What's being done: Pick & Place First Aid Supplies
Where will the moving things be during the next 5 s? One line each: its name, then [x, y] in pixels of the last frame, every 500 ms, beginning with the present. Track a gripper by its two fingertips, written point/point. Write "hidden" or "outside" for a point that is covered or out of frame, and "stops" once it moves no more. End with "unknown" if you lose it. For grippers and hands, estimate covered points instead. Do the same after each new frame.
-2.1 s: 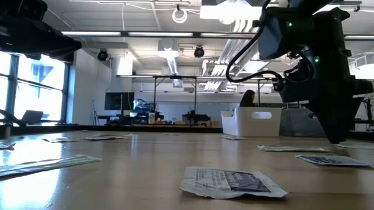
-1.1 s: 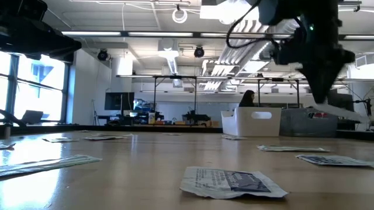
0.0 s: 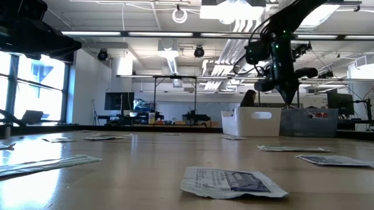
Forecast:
long white bandage packet: [293, 149] [293, 149] [293, 149] [293, 149] [292, 148] [290, 145] [287, 142] [263, 101] [245, 71] hidden hidden
robot's right gripper: [291, 104]/[291, 104] [289, 113]/[291, 112] [278, 96]/[284, 94] [258, 84]/[256, 88] [264, 130]/[258, 129] [270, 155]/[263, 152] [263, 152]/[263, 152] [224, 73]/[224, 73] [242, 86]/[242, 86] [244, 108]/[245, 108] [239, 110]/[240, 110]

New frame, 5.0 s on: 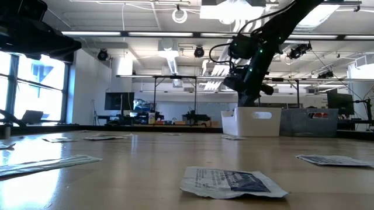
robot's right gripper: [239, 110]/[240, 110] [245, 111]/[248, 111] [247, 122]/[250, 122] [244, 130]/[248, 130] [246, 129]/[246, 129] [245, 106]/[245, 106] [287, 82]/[287, 82] [296, 107]/[296, 107] [283, 92]/[287, 92] [241, 92]/[243, 93] [215, 114]/[214, 114]

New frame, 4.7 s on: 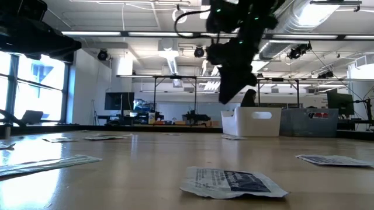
small wipe packet: [234, 138] [234, 138] [232, 137] [228, 134] [227, 114] [262, 80] hidden hidden hidden hidden hidden
robot's right gripper: [222, 102]/[224, 103] [222, 127]/[221, 127] [229, 138]/[226, 138] [223, 139]/[223, 139] [221, 106]/[221, 106] [273, 71]/[273, 70] [299, 99]/[299, 99] [300, 103]/[299, 98] [274, 92]/[274, 91] [289, 104]/[283, 109] [313, 151]/[298, 149]

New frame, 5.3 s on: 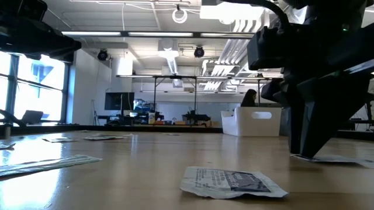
white and blue wipe packet: [333, 160] [307, 148] hidden hidden hidden hidden hidden hidden hidden hidden hidden
robot's left gripper: [79, 47]/[74, 46] [79, 47]/[74, 46] [79, 47]/[74, 46] [79, 47]/[74, 46] [79, 47]/[74, 46] [80, 47]/[74, 46] outside [128, 24]/[128, 20] [173, 69]/[176, 67] [182, 107]/[186, 107] [177, 124]/[187, 124]
robot's right gripper: [307, 160]/[297, 157] [283, 139]/[282, 139] [246, 72]/[246, 72] [246, 109]/[246, 109] [246, 110]/[249, 109] [227, 54]/[228, 55] [219, 51]/[219, 51] [221, 71]/[220, 71] [220, 77]/[219, 76] stops

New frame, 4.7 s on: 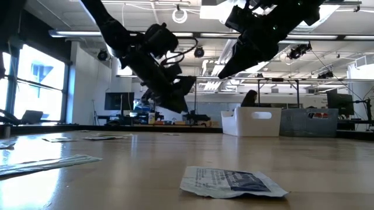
small wipe packet: [172, 134] [172, 134] [172, 133] [192, 108] [212, 84] [230, 83] [246, 98] hidden hidden hidden hidden
robot's left gripper: [181, 113]/[187, 112] [175, 129]/[184, 130] [174, 136]/[179, 137] [182, 129]/[182, 129] [214, 86]/[214, 86] [237, 70]/[237, 70] [250, 92]/[250, 92] [250, 105]/[251, 105] [242, 78]/[246, 77] [217, 94]/[222, 95] [157, 102]/[163, 103]
robot's right gripper: [220, 77]/[220, 77] [221, 77]/[220, 77] [221, 77]/[220, 77] [237, 91]/[236, 91] [280, 109]/[278, 107] [299, 100]/[299, 100] [301, 86]/[301, 86] [291, 78]/[291, 78] [290, 76]/[289, 76] [287, 76]/[286, 76] [286, 75]/[286, 75]

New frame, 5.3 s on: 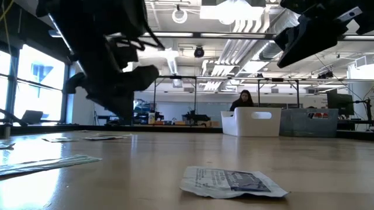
white and blue wipe packet: [99, 138] [102, 137] [106, 136] [105, 135] [91, 137] [86, 138] [86, 138] [89, 137] [91, 133] [121, 112] [179, 78]
robot's left gripper: [126, 115]/[133, 116] [117, 128]/[125, 128] [116, 139]/[126, 140] [111, 141]/[112, 141] [116, 128]/[117, 128] [99, 134]/[99, 134] [88, 133]/[94, 135] [88, 135]/[96, 136] [90, 141]/[92, 142] [107, 121]/[107, 121] [186, 82]/[186, 82]
robot's right gripper: [282, 66]/[282, 66] [276, 59]/[276, 59] [276, 59]/[276, 59] [277, 60]/[277, 60] [277, 60]/[277, 60] [277, 60]/[277, 60] [276, 59]/[276, 59] [276, 59]/[275, 59] stops

